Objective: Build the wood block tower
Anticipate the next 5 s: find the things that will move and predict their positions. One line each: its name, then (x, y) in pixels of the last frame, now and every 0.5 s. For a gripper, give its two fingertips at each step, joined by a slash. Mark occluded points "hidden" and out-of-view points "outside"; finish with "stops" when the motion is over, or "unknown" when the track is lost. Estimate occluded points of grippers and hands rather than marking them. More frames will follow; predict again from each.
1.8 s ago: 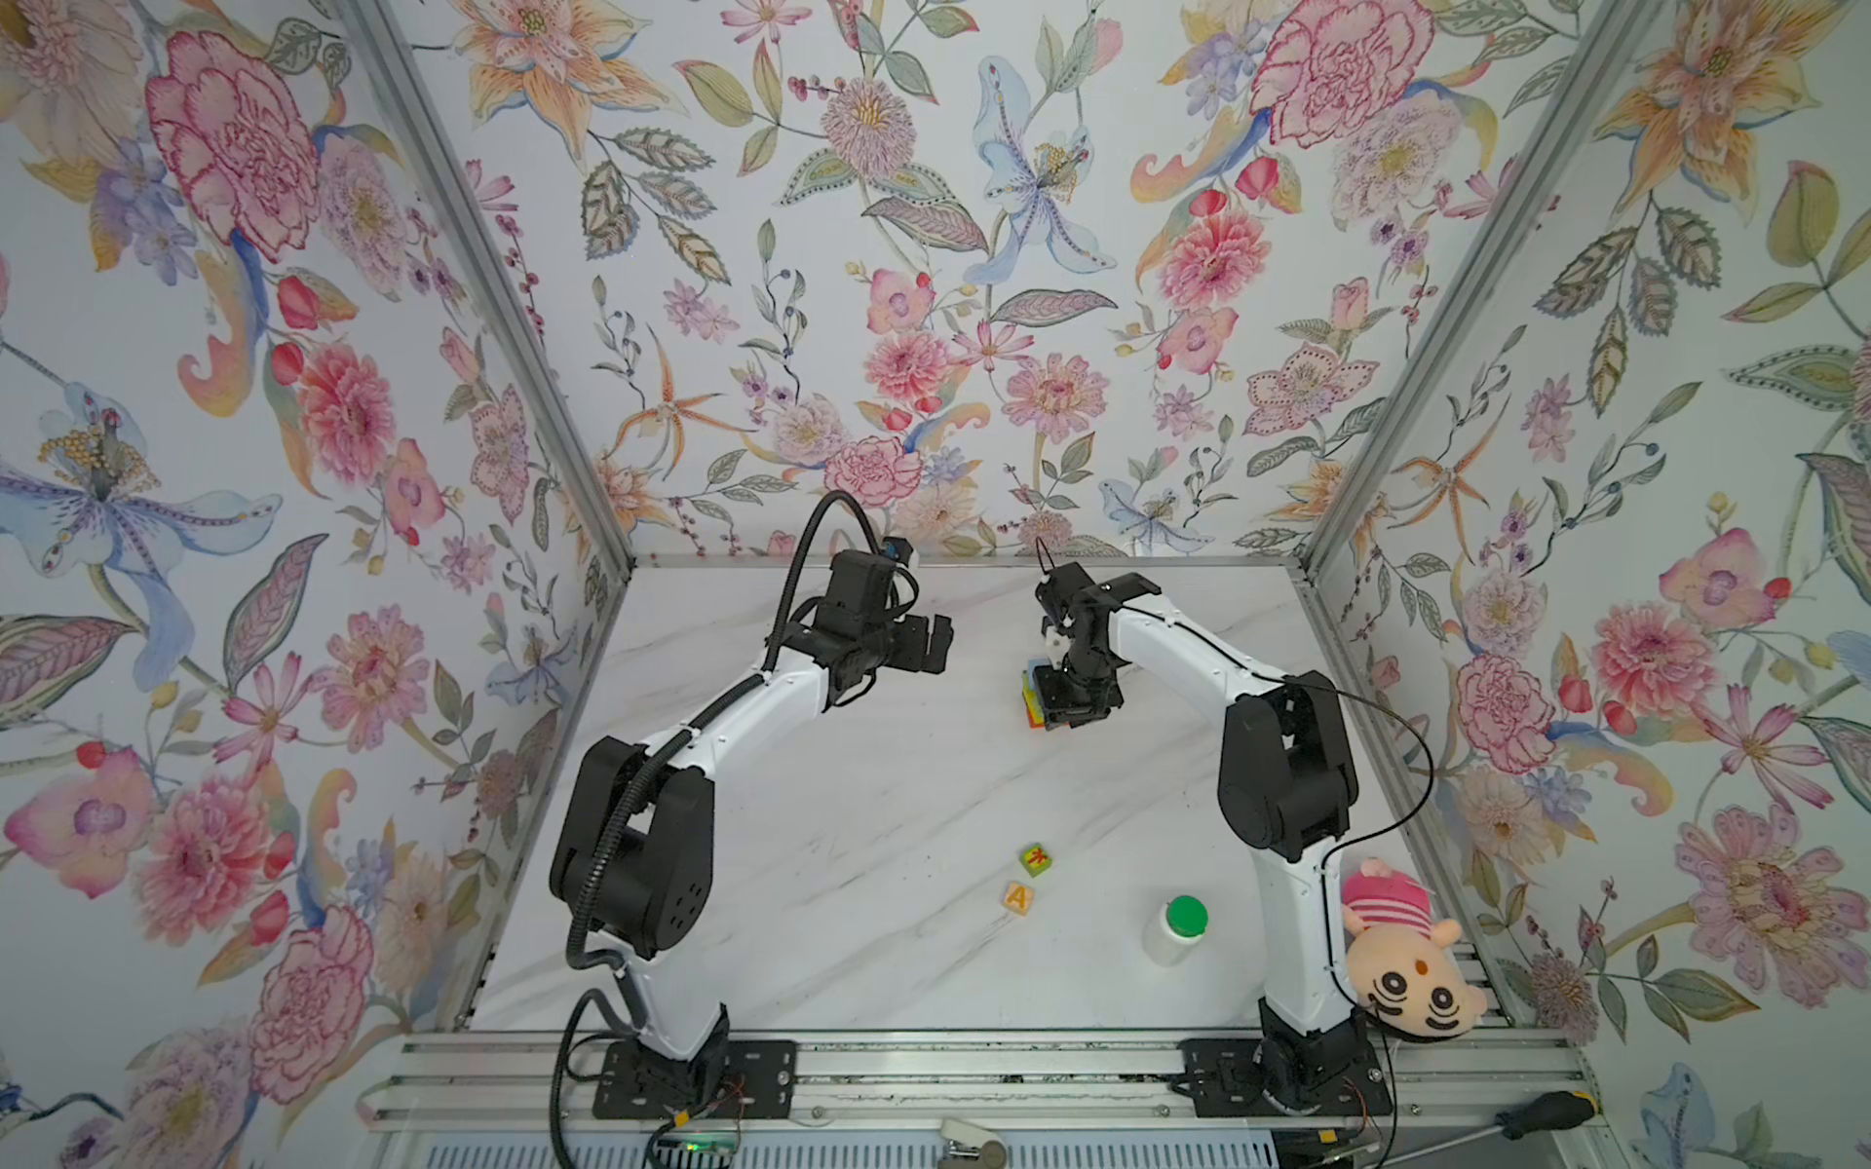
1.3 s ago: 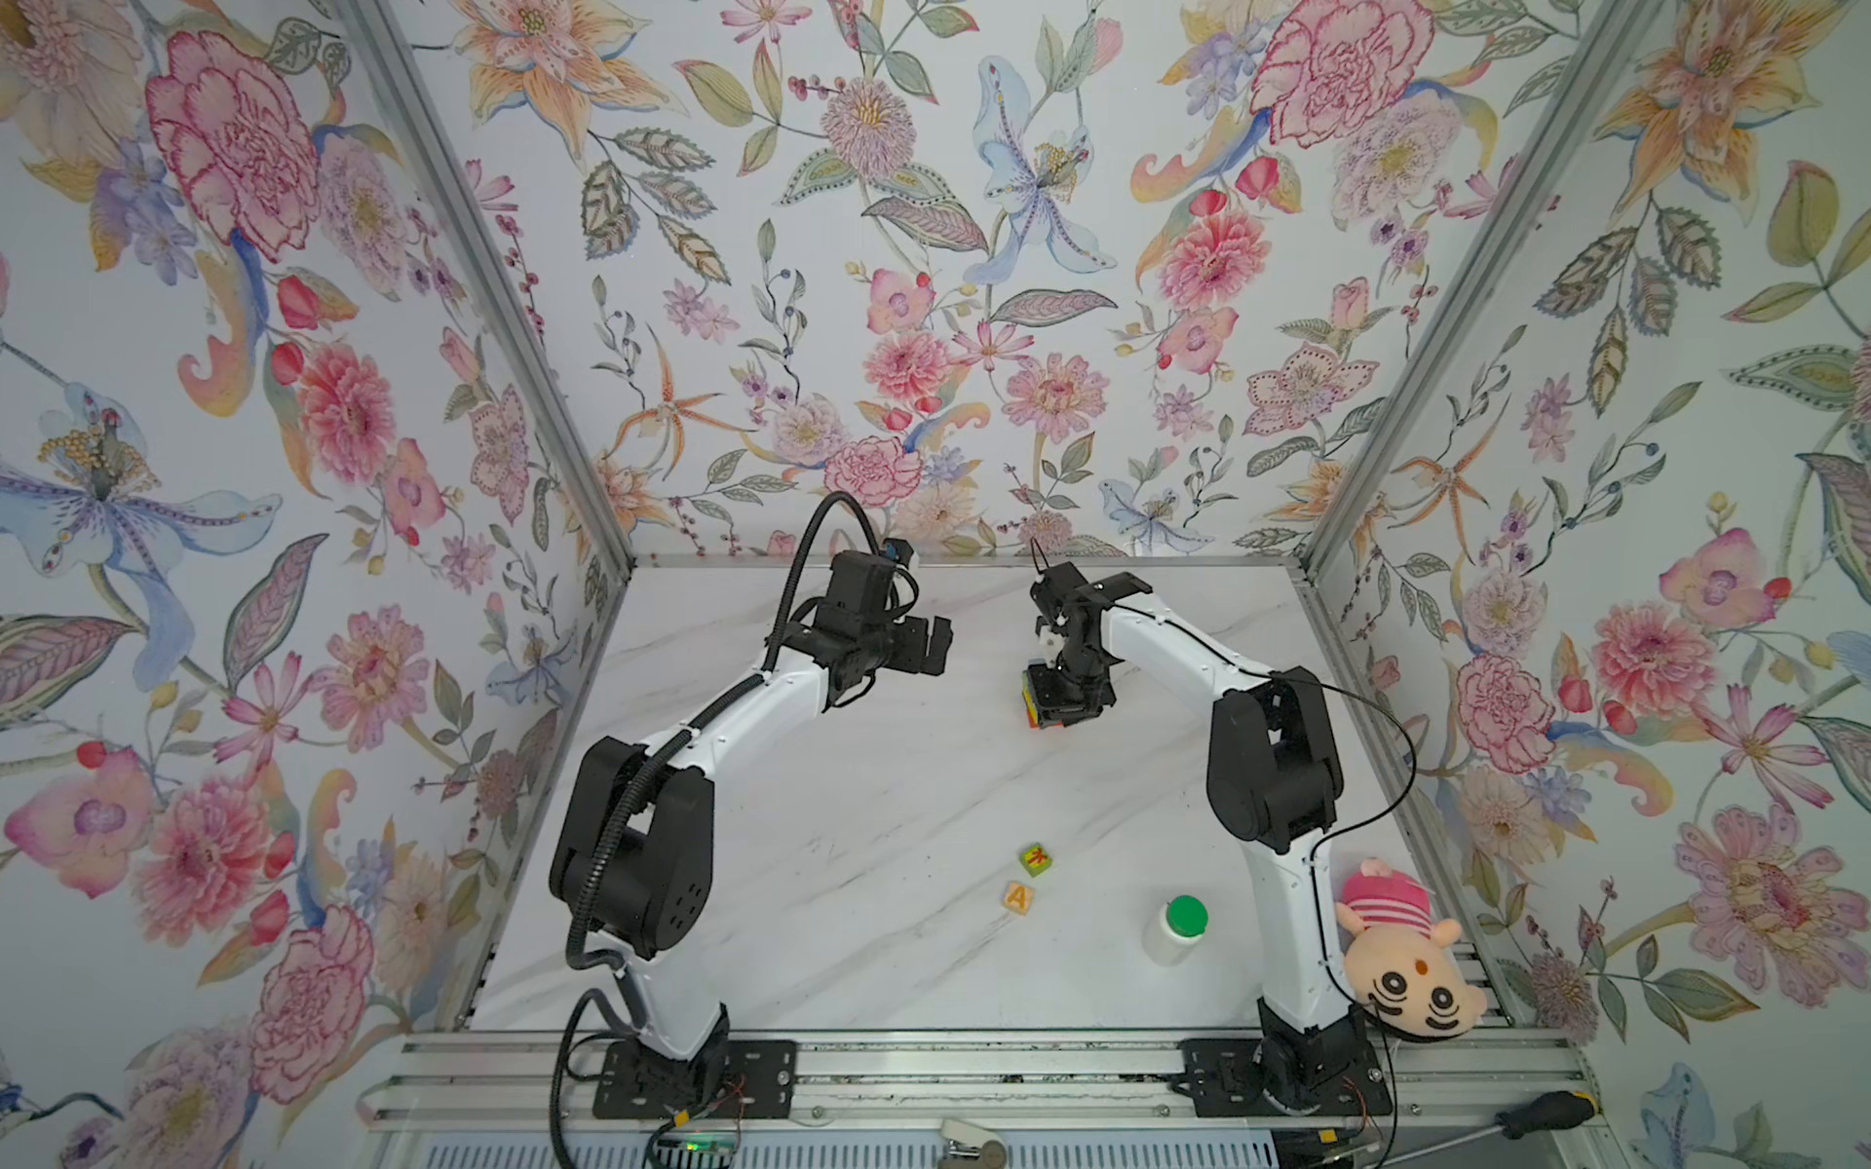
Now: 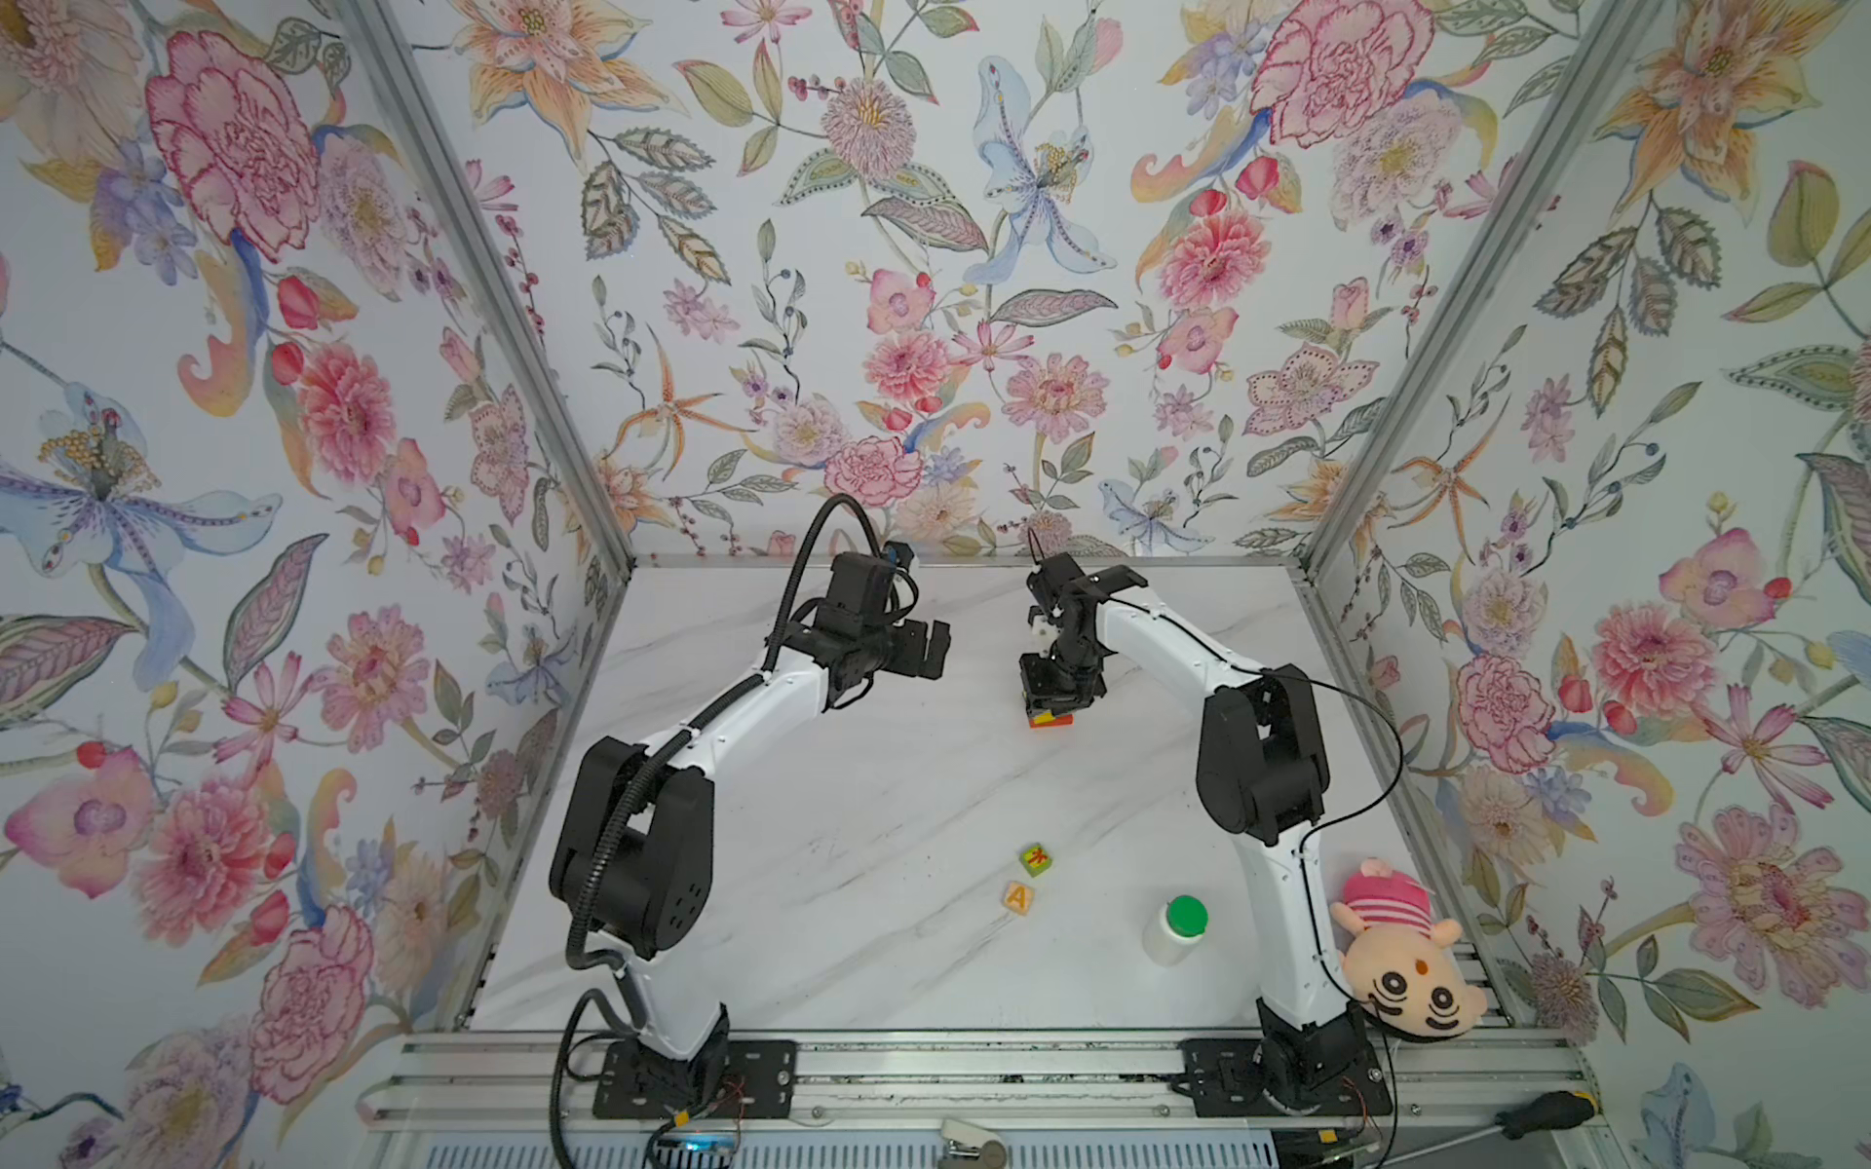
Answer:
robot's left gripper: (884, 627)/(950, 641) (884, 627)/(950, 641) (880, 630)/(947, 643) (864, 686)/(933, 697) (884, 781)/(959, 795) (852, 805)/(927, 819) (849, 810)/(927, 828) (873, 787)/(949, 815) (869, 798)/(944, 824) (863, 798)/(939, 822) (853, 801)/(929, 824)
robot's right gripper: (1029, 713)/(1052, 713) (1025, 711)/(1056, 710) (1026, 666)/(1077, 664) (1052, 735)/(1091, 729) (1048, 806)/(1089, 797) (1055, 835)/(1107, 826) (1043, 823)/(1099, 813) (1046, 815)/(1093, 809) (1025, 844)/(1065, 835) (1021, 863)/(1054, 854) (1026, 867)/(1049, 860)

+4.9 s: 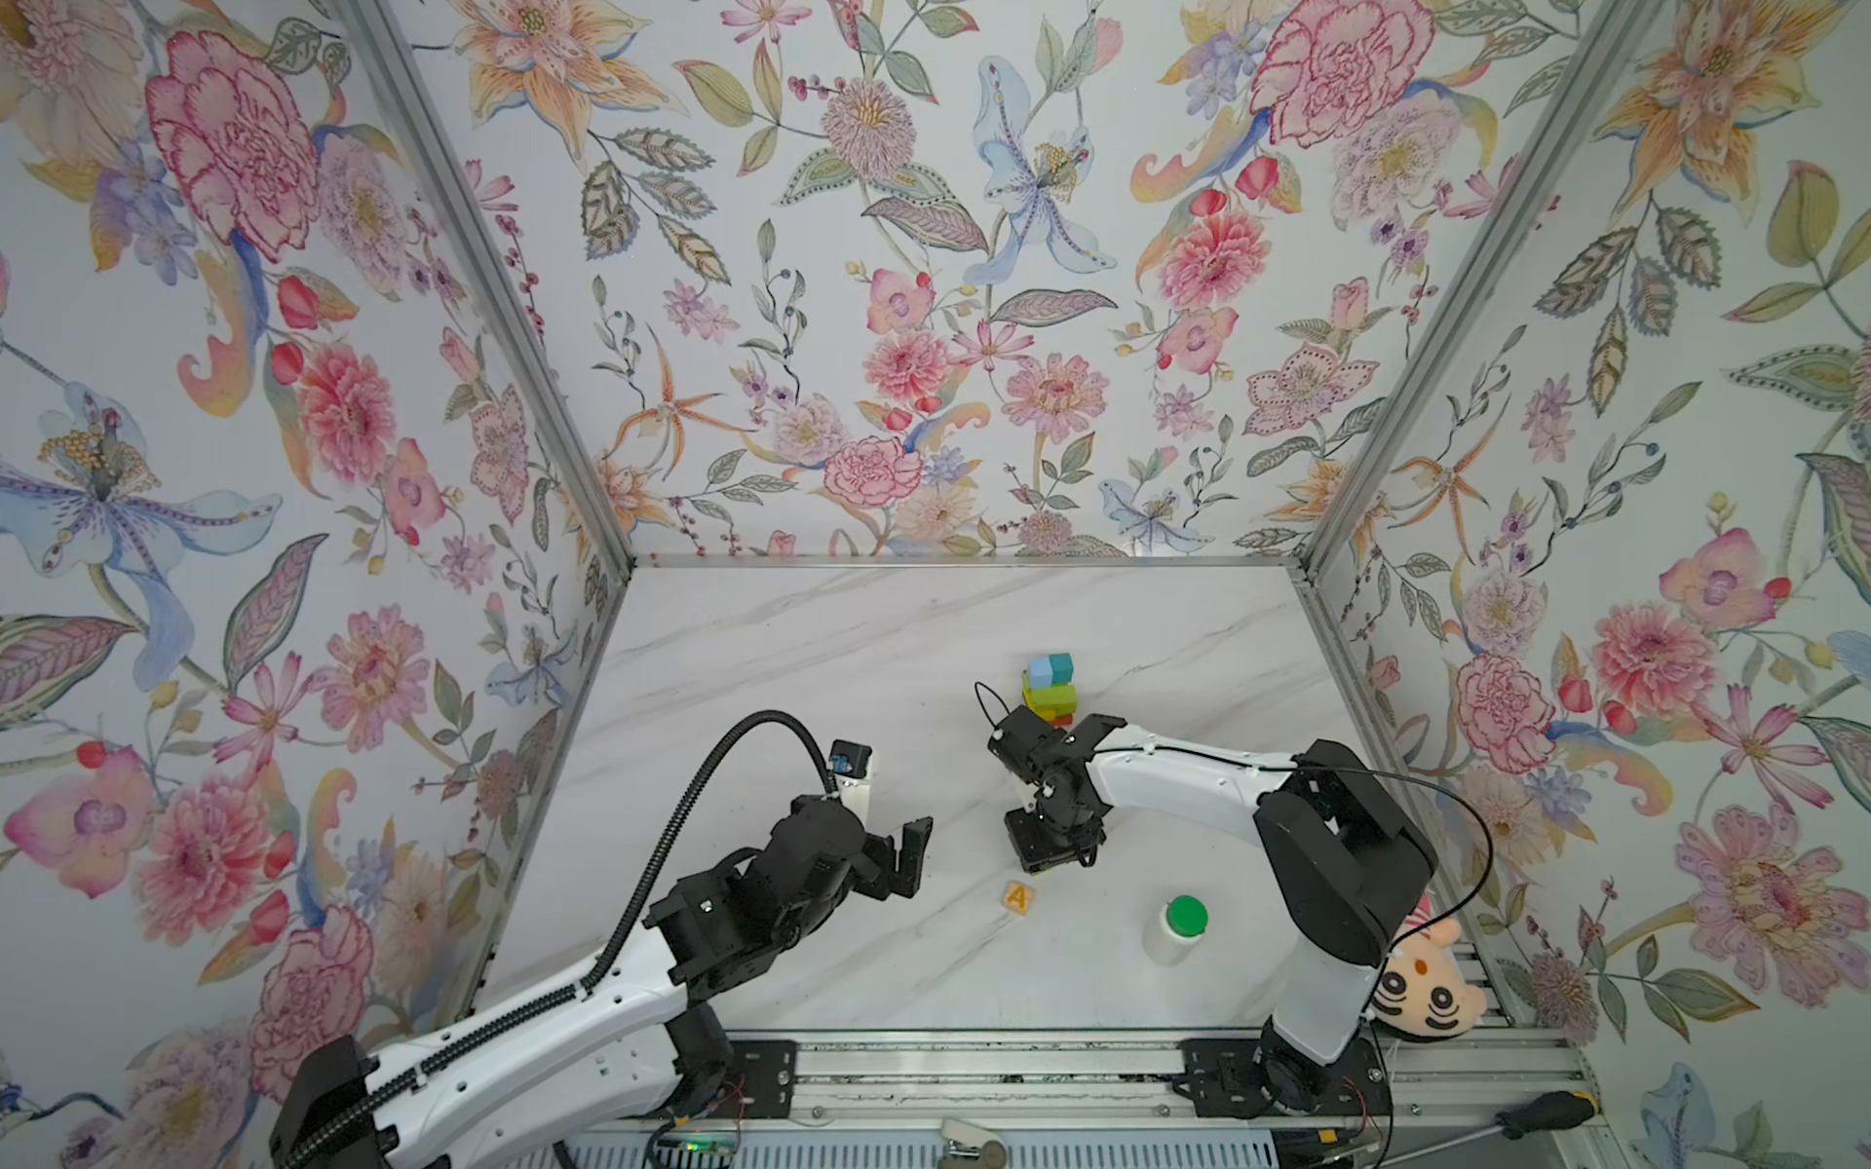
robot's left gripper: (855, 801)/(931, 825) (845, 801)/(922, 824) (840, 798)/(917, 823) (823, 774)/(900, 793) (835, 745)/(911, 764) (833, 734)/(909, 753) stops
robot's right gripper: (1025, 868)/(1051, 861) (1020, 860)/(1040, 854) (1014, 845)/(1034, 839) (1013, 743)/(1034, 741) (1032, 708)/(1052, 707) (1036, 704)/(1056, 702) (1034, 701)/(1056, 699) stops

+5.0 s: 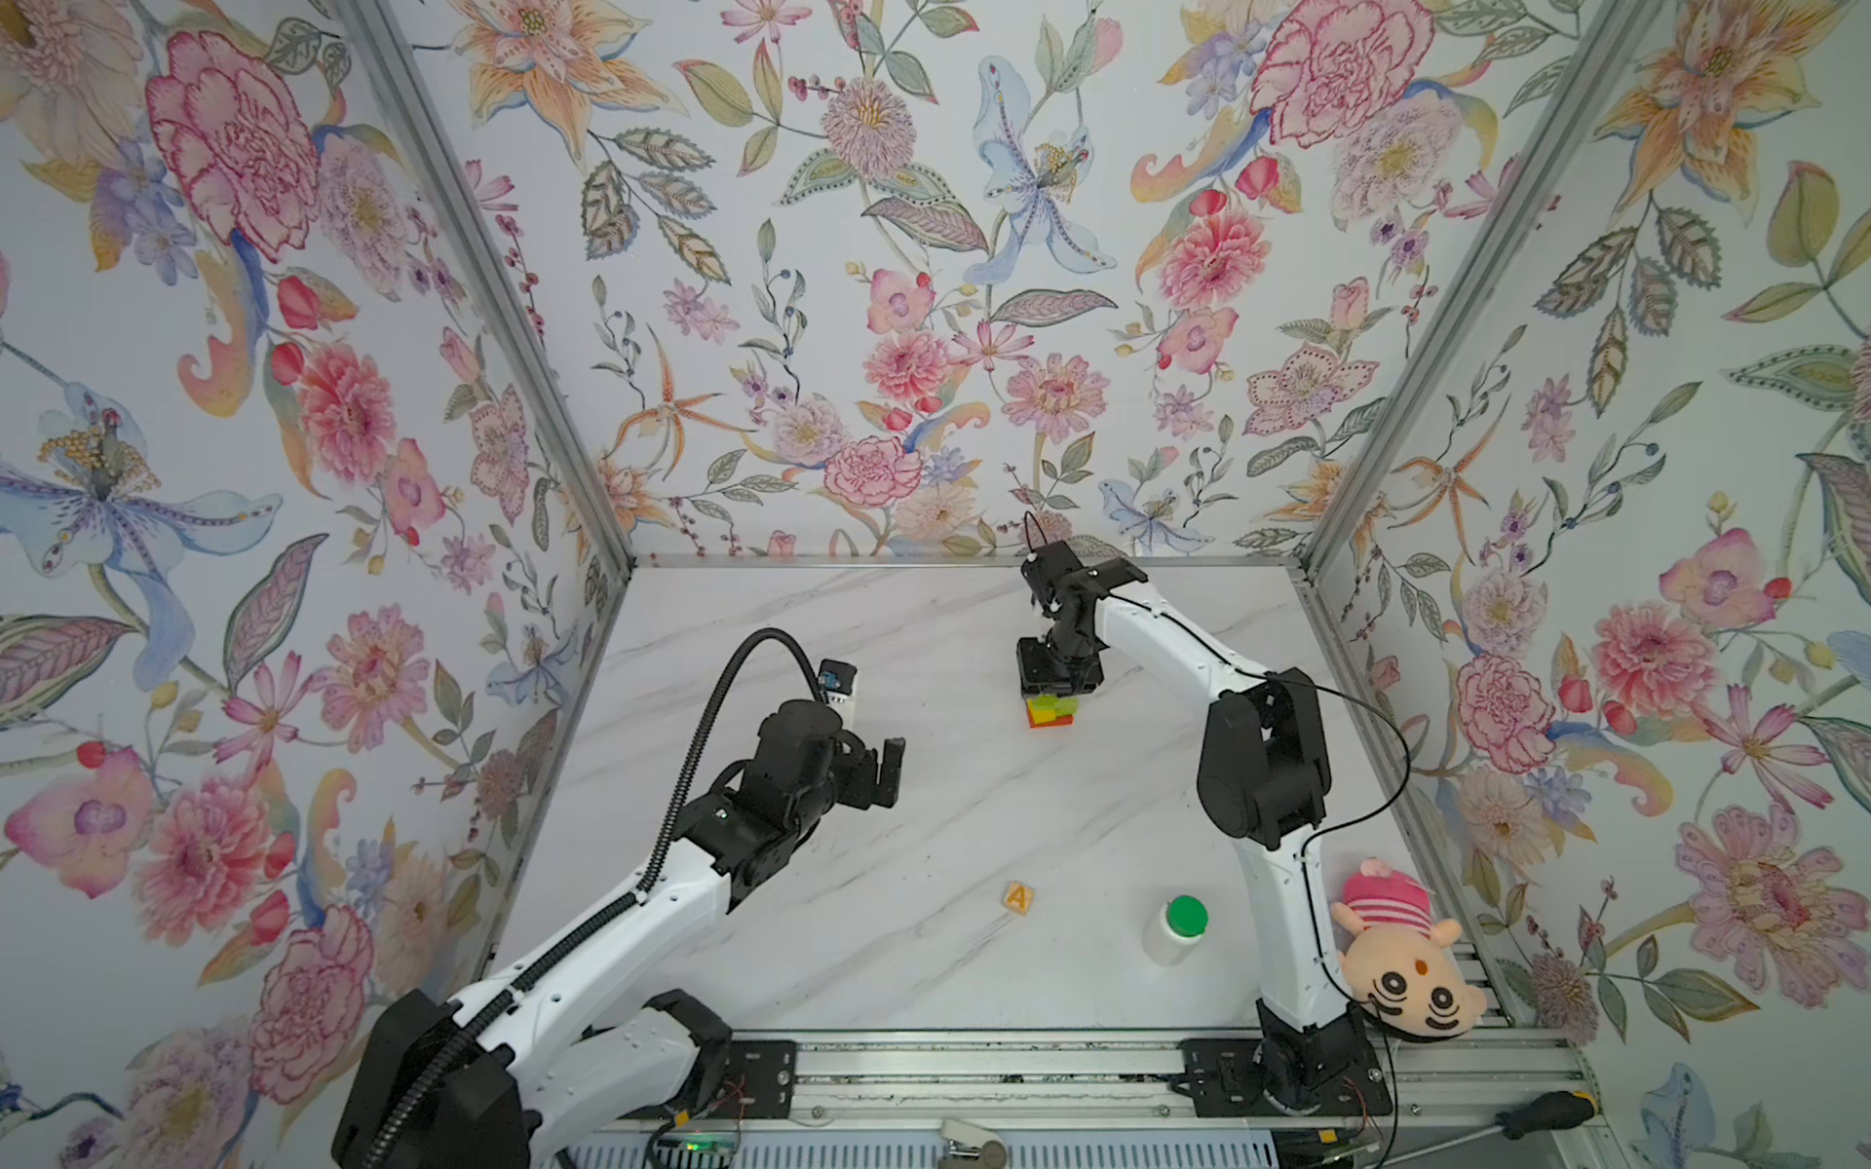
robot's left gripper: (827, 726)/(902, 744) (831, 729)/(907, 751) (845, 838)/(916, 864) (849, 856)/(921, 880) (839, 861)/(913, 885) (835, 858)/(910, 882) (835, 857)/(910, 883) (839, 850)/(915, 877) (843, 847)/(919, 874) (846, 845)/(923, 873) (856, 836)/(931, 866)
robot's right gripper: (1024, 694)/(1057, 693) (1042, 716)/(1079, 714) (1034, 848)/(1076, 839) (1001, 892)/(1052, 889) (998, 893)/(1041, 895) (998, 897)/(1033, 900) (1004, 901)/(1034, 904) (996, 890)/(1028, 892) (993, 890)/(1024, 891) (996, 899)/(1025, 898) (1005, 903)/(1030, 902)

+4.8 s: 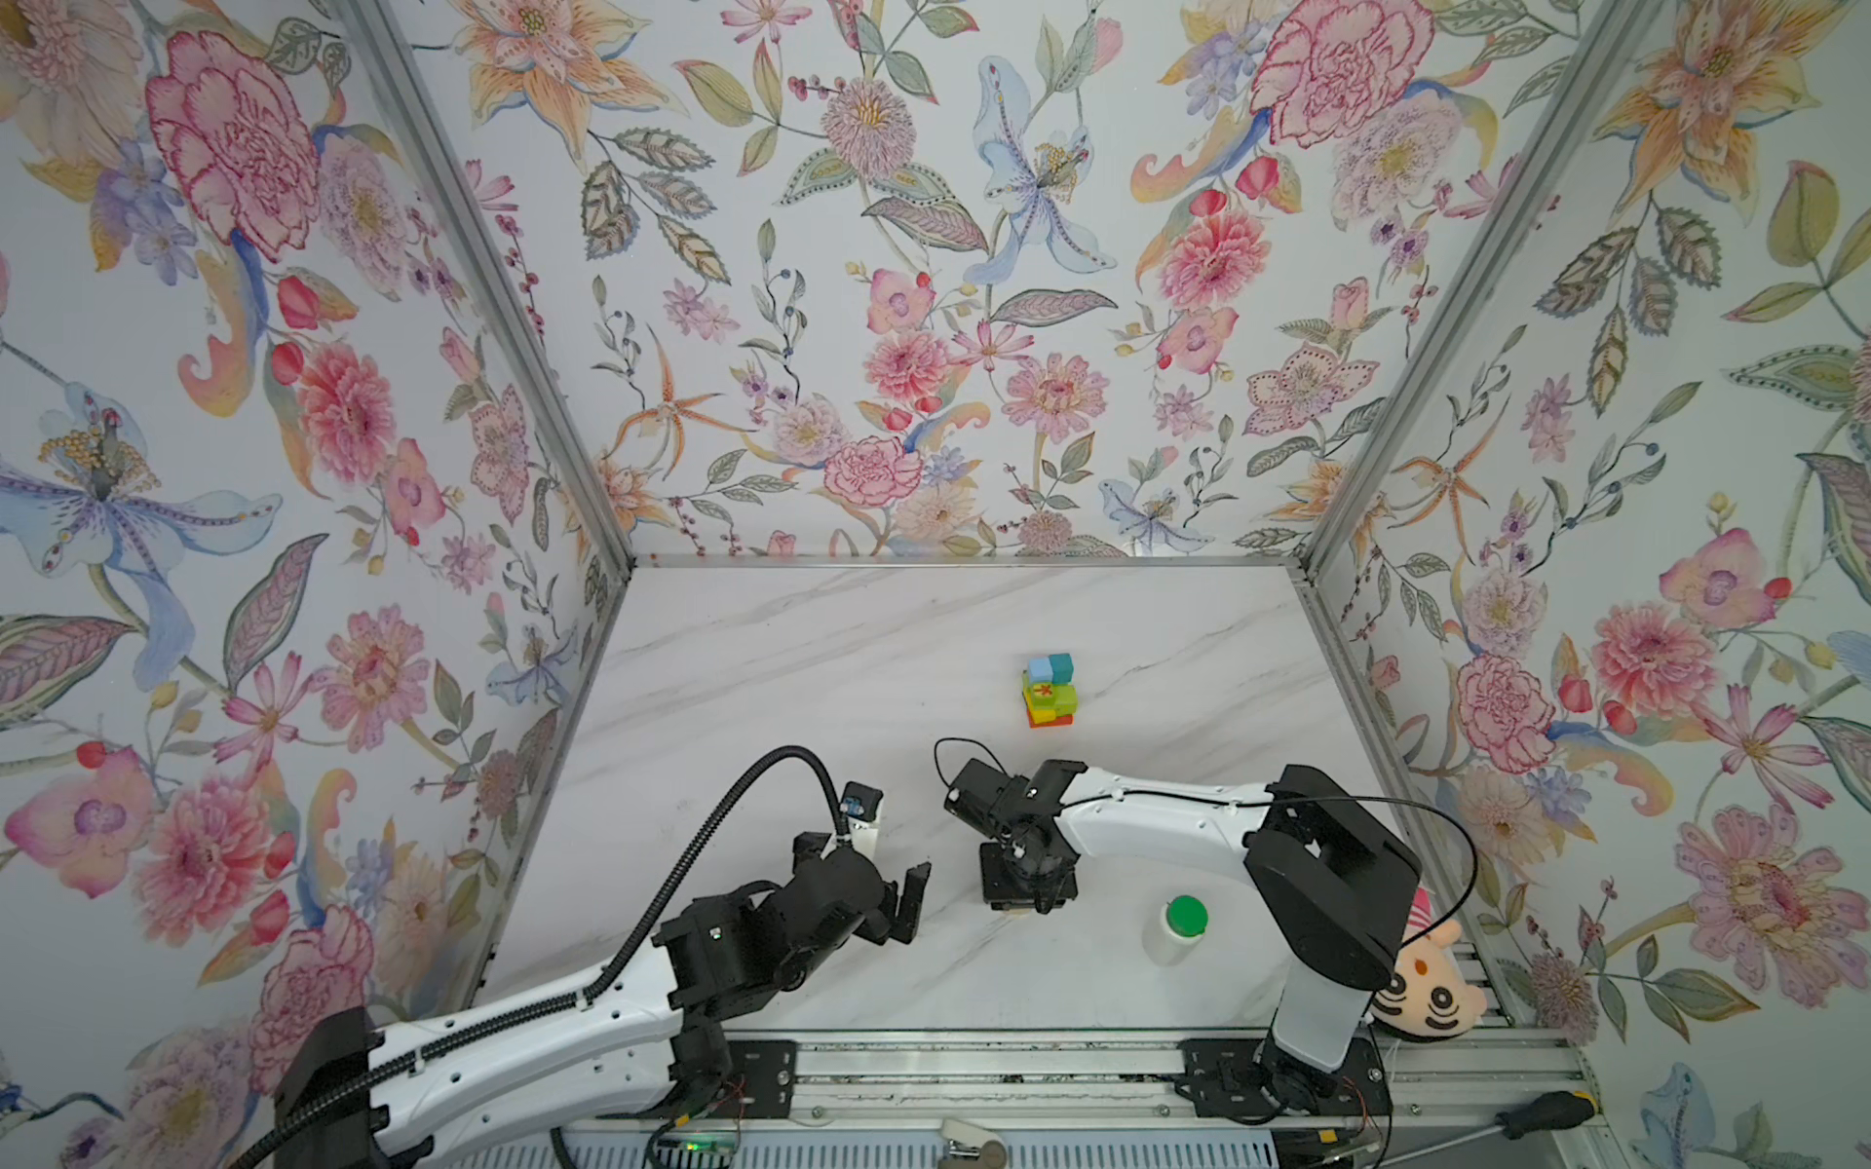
orange letter block: (1014, 897) (1023, 888) hidden (1079, 687) (1079, 681) (1075, 685) (1073, 687) stops
robot's left gripper: (853, 841)/(929, 870) (847, 827)/(923, 855) (848, 778)/(923, 802) (858, 707)/(930, 725) stops
robot's right gripper: (1002, 902)/(1031, 901) (1015, 890)/(1038, 888) (1073, 743)/(1096, 745) (1067, 689)/(1088, 690) stops

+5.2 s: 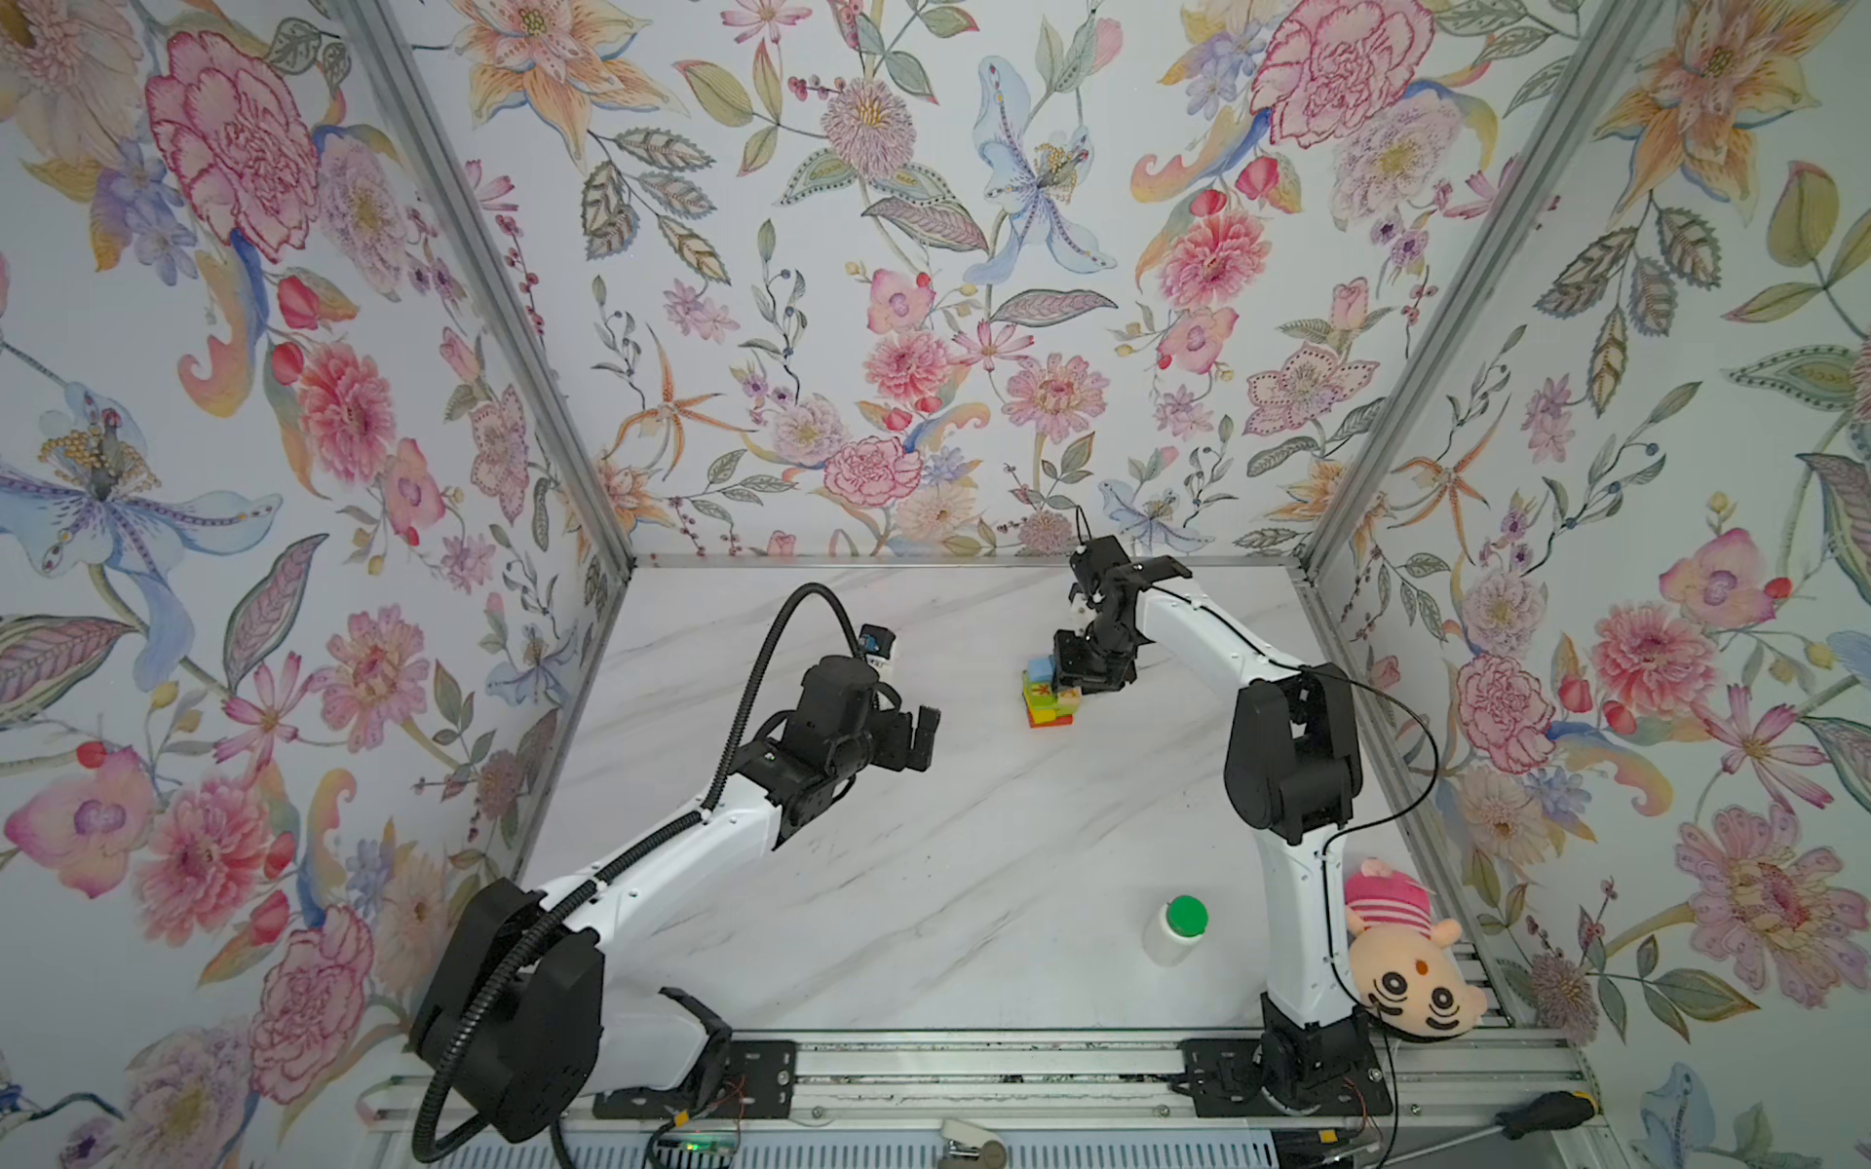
robot's left gripper: (866, 698)/(937, 715) (867, 693)/(938, 712) (867, 691)/(938, 712) (864, 691)/(935, 713) (861, 690)/(933, 711) (861, 690)/(933, 711) (860, 691)/(932, 713) (859, 691)/(931, 712) (775, 669)/(856, 678) (683, 706)/(768, 698) (654, 754)/(736, 740)
robot's right gripper: (1055, 688)/(1082, 691) (1050, 675)/(1092, 679) (1021, 686)/(1084, 685) (1026, 697)/(1087, 696) (1031, 698)/(1084, 697) (1032, 697)/(1080, 697) (1036, 694)/(1076, 694) (1025, 693)/(1090, 691) (1200, 673)/(1285, 685) (1262, 767)/(1348, 798) (1233, 741)/(1309, 760)

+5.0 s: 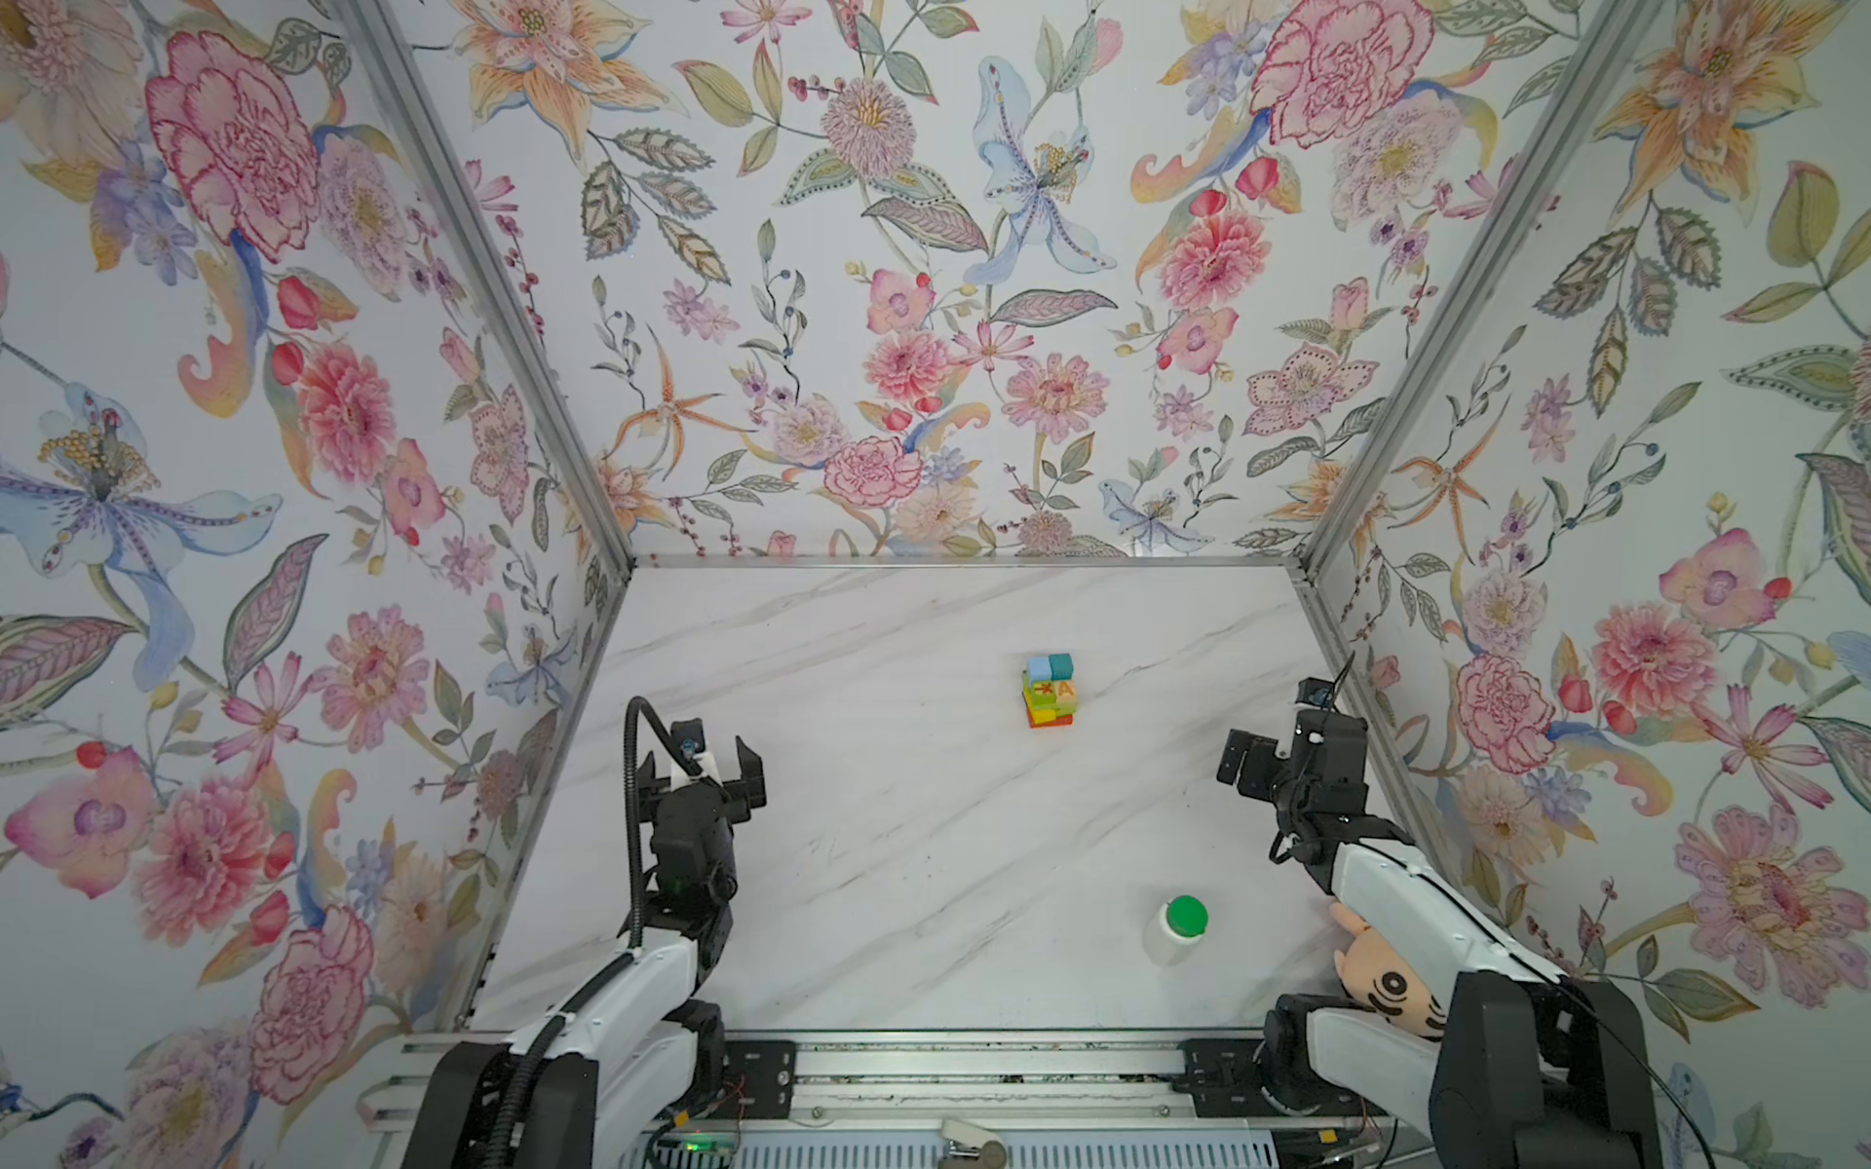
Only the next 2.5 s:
robot's left gripper: (654, 754)/(736, 740) (649, 748)/(728, 733) (650, 728)/(730, 716) (663, 717)/(742, 710) stops
robot's right gripper: (1233, 741)/(1309, 760) (1211, 721)/(1282, 735) (1193, 732)/(1264, 736) (1197, 718)/(1269, 722) stops

